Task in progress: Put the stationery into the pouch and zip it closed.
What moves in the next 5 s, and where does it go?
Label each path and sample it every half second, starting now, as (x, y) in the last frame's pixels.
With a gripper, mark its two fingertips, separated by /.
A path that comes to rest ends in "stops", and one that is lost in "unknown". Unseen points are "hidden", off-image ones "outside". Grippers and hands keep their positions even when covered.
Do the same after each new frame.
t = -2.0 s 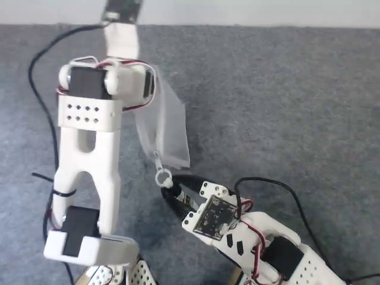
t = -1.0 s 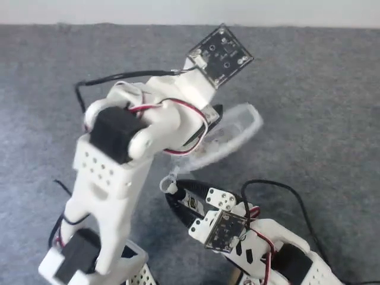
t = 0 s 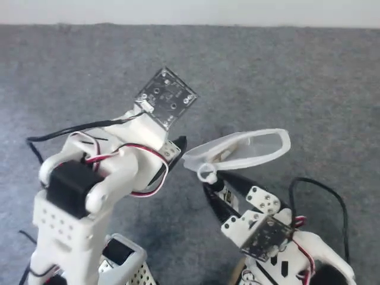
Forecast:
white mesh zipper pouch: (237, 152) (239, 145) (240, 144) (240, 142) (242, 138) (244, 135) (244, 131) (243, 128) stops
left gripper: (165, 123)/(185, 136) (176, 142)/(196, 160) (187, 146)/(207, 167) (197, 147)/(216, 166) (206, 145)/(220, 159) (215, 144)/(223, 152) (220, 143)/(225, 149) (218, 144)/(224, 149) stops
right gripper: (203, 183)/(216, 171) (213, 175)/(227, 164) (215, 173)/(229, 163) (216, 173)/(230, 162) (219, 171)/(232, 160) (222, 170)/(235, 159) (226, 165)/(239, 155) (233, 155)/(244, 146) (242, 144)/(252, 137) (248, 137)/(259, 131) (238, 147)/(254, 135)

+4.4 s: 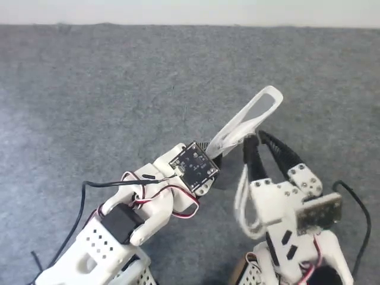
left gripper: (217, 143)/(222, 149) (217, 143)/(222, 149) (217, 143)/(222, 149) (217, 143)/(222, 149) (217, 143)/(222, 149) (217, 143)/(223, 150) (219, 142)/(229, 155) (218, 136)/(230, 153) (226, 138)/(233, 146) (225, 138)/(233, 146) (222, 135)/(228, 142)
right gripper: (250, 135)/(259, 131) (240, 145)/(255, 134) (230, 155)/(251, 138) (220, 164)/(247, 142) (221, 167)/(242, 150) (222, 170)/(240, 159) (229, 176)/(243, 166) (227, 177)/(242, 166) (222, 179)/(236, 169) (225, 172)/(237, 164) (239, 151)/(247, 147)

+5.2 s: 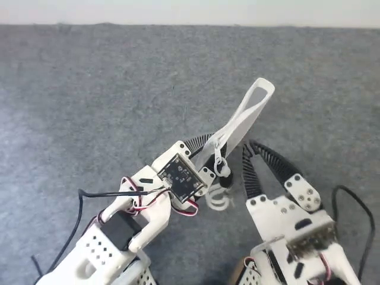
right gripper: (245, 142)/(251, 140) (231, 159)/(241, 147) (216, 175)/(231, 155) (213, 179)/(228, 162) (217, 167)/(233, 156) (232, 140)/(246, 132) (249, 104)/(256, 102) (248, 136)/(274, 119) (239, 166)/(262, 139) (234, 150)/(253, 132) (228, 134)/(243, 125)

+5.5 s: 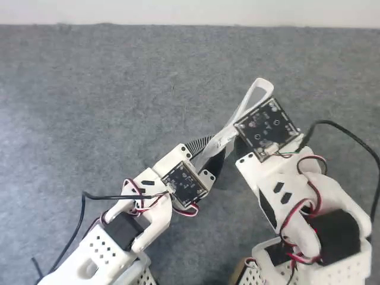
white mesh zipper pouch: (236, 124) (236, 123) (237, 123) (238, 123) (239, 123) (240, 125) stops
left gripper: (221, 135)/(226, 144) (221, 135)/(226, 144) (221, 136)/(226, 144) (215, 146)/(227, 157) (210, 145)/(228, 157) (214, 145)/(227, 154) (219, 146)/(226, 152) stops
right gripper: (238, 131)/(251, 122) (241, 109)/(254, 102) (247, 106)/(259, 99) (243, 127)/(256, 118) (234, 139)/(248, 129) (226, 149)/(241, 138) (219, 159)/(235, 148) (223, 172)/(238, 161) (231, 170)/(244, 161) (224, 171)/(235, 162) (215, 171)/(226, 162)

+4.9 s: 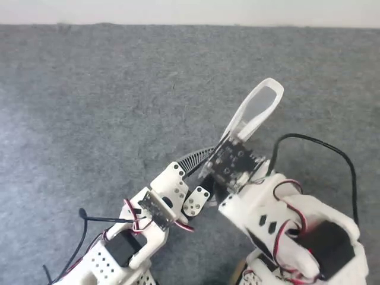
white mesh zipper pouch: (242, 126) (243, 127) (243, 128) (244, 128) (243, 128) (243, 128) (243, 128) (243, 128) (243, 128) (239, 123) (235, 118)
left gripper: (219, 147)/(224, 153) (221, 147)/(225, 153) (222, 147)/(226, 154) (223, 147)/(227, 154) (222, 147)/(227, 154) (222, 147)/(227, 154) (222, 149)/(227, 155) (222, 147)/(230, 156) (222, 144)/(236, 157) (218, 135)/(229, 145) (215, 127)/(223, 134)
right gripper: (214, 173)/(226, 164) (216, 164)/(229, 156) (222, 159)/(232, 152) (229, 154)/(236, 149) (260, 126)/(266, 123) (260, 137)/(265, 135) (283, 114)/(295, 111) (284, 110)/(297, 107) (269, 119)/(282, 118) (268, 133)/(285, 130) (267, 147)/(289, 142)

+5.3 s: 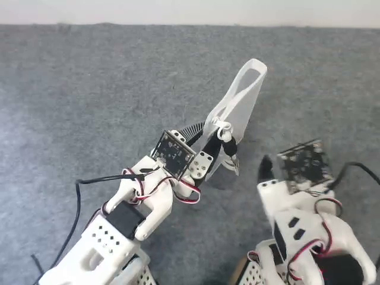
right gripper: (266, 155)/(291, 150) (235, 159)/(258, 146) (230, 148)/(247, 138) (224, 137)/(235, 129) (238, 125)/(251, 116) (253, 93)/(264, 86) (265, 80)/(277, 75) (257, 98)/(269, 90) (242, 105)/(254, 96) (245, 65)/(257, 58) (255, 45)/(266, 40)

